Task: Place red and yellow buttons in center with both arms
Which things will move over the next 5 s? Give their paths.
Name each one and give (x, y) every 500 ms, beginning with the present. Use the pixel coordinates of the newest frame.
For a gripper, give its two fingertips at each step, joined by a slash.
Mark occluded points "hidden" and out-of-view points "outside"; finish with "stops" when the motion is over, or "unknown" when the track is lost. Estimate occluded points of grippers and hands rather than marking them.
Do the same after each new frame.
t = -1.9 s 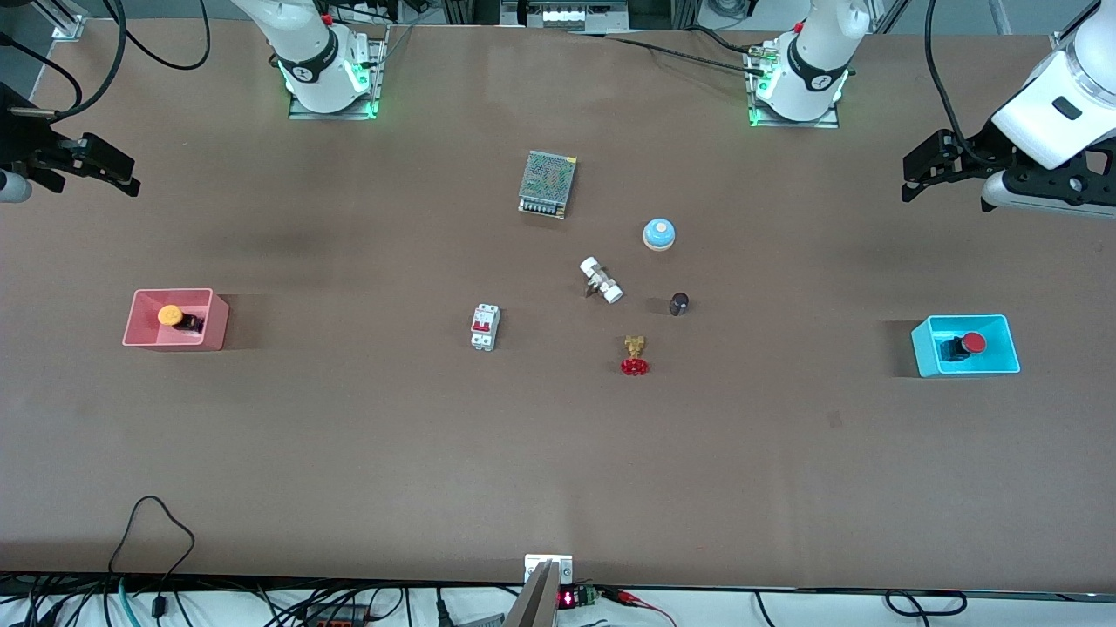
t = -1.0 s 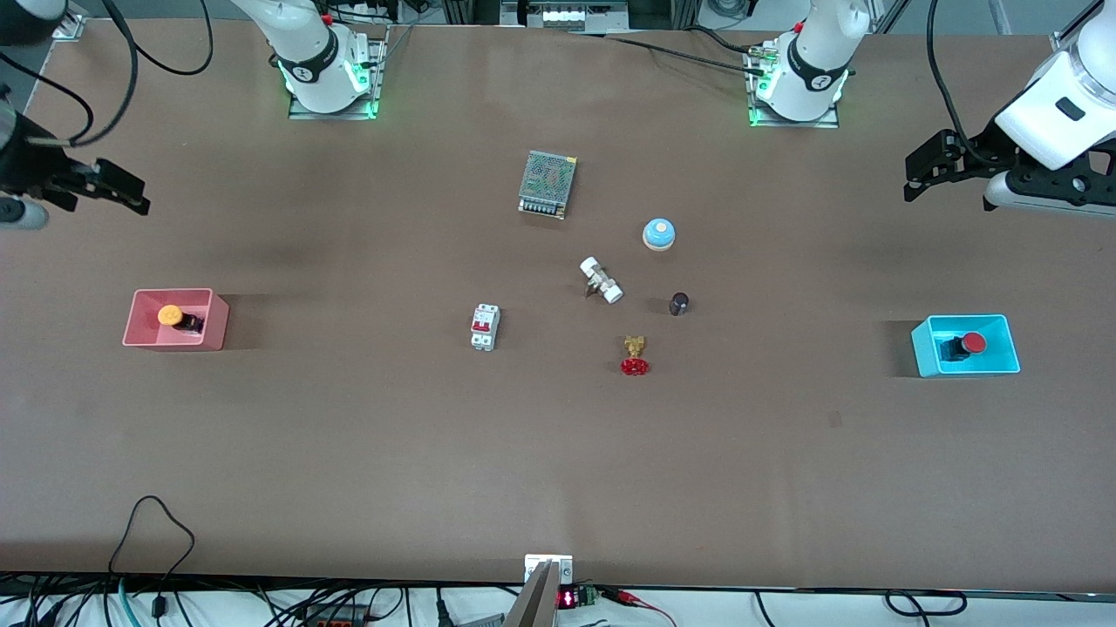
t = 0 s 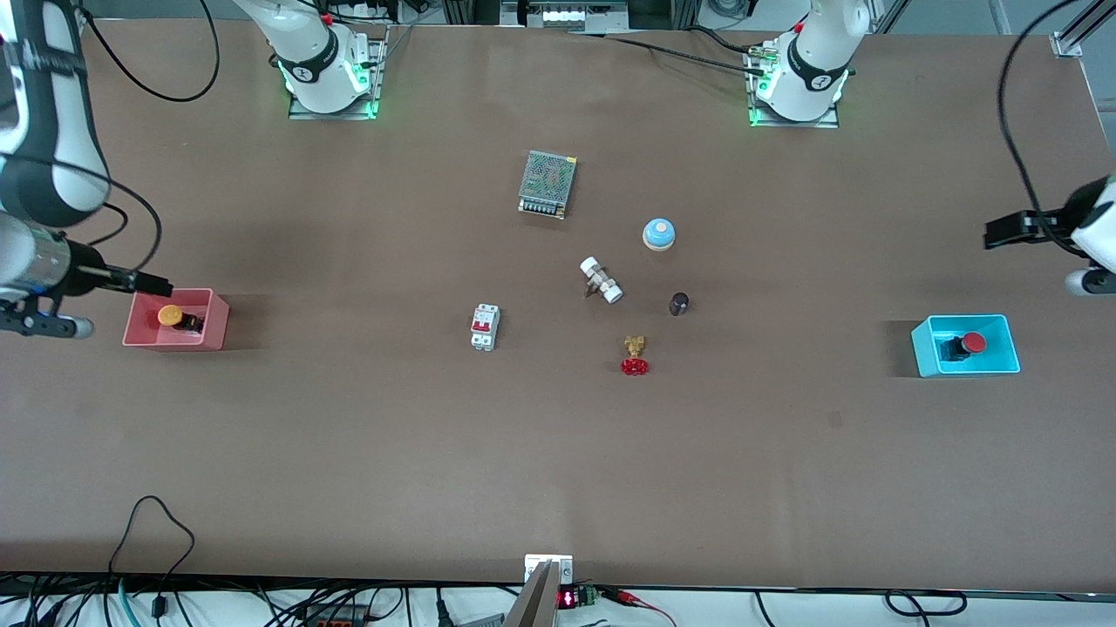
yellow push button: (178, 319) (178, 319) (178, 319) (178, 319) (178, 319) (176, 320) (174, 322) (215, 325) (284, 329) (352, 333) (376, 338)
robot's left gripper: (990, 242)/(1061, 240) (1012, 295)/(1076, 295) (999, 343)/(1054, 348) (977, 358)/(1029, 364) (958, 352)/(1005, 355) (950, 348)/(989, 350) (952, 348)/(977, 349) (957, 352)/(974, 353) (1009, 343)/(1029, 345) (914, 340)/(935, 343) (768, 331)/(787, 332)
robot's right gripper: (115, 284)/(167, 292) (137, 311)/(186, 314) (144, 315)/(191, 317) (147, 314)/(186, 315) (153, 314)/(188, 315) (161, 315)/(184, 315) (163, 316)/(182, 316) (117, 316)/(140, 315) (222, 328)/(243, 329) (327, 325)/(346, 329) (358, 327)/(376, 334)

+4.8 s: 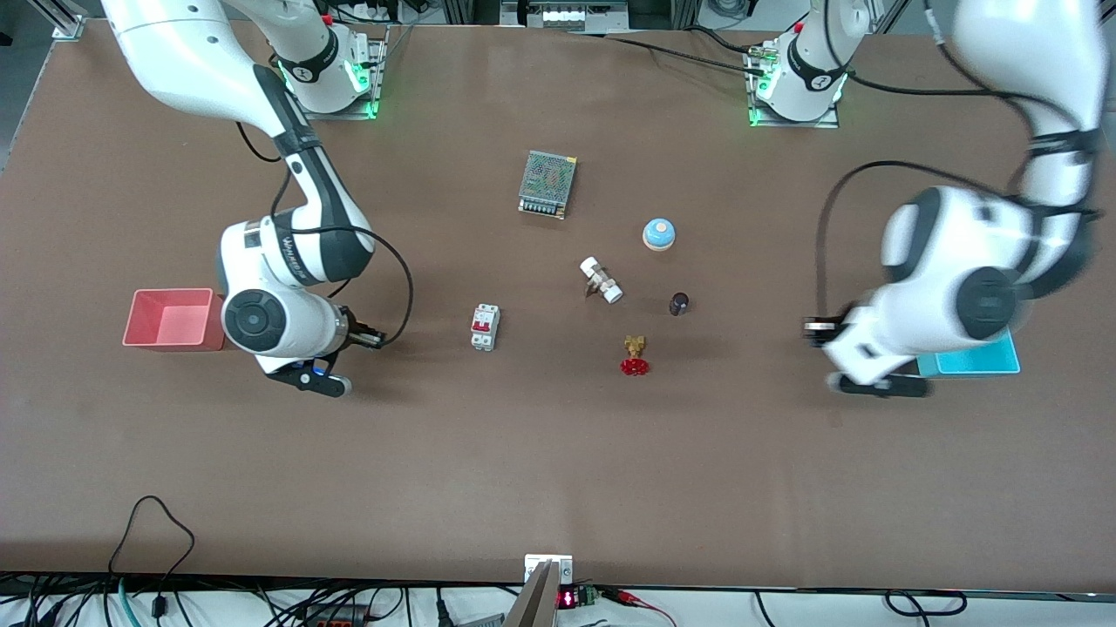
robot's left gripper: (812, 333)/(831, 334) (744, 326)/(761, 325) (724, 319)/(741, 318) (720, 317)/(738, 317) (711, 319)/(755, 317) (763, 320)/(816, 313) (850, 305)/(912, 306) (937, 272)/(1007, 278) (950, 262)/(1024, 268) (967, 233)/(1041, 241) (956, 226)/(1031, 237)
robot's right gripper: (350, 328)/(368, 334) (366, 328)/(384, 335) (371, 326)/(391, 334) (346, 333)/(391, 354) (268, 301)/(320, 324) (135, 274)/(194, 288) (48, 239)/(112, 244) (65, 204)/(129, 207) (57, 200)/(122, 204) stops

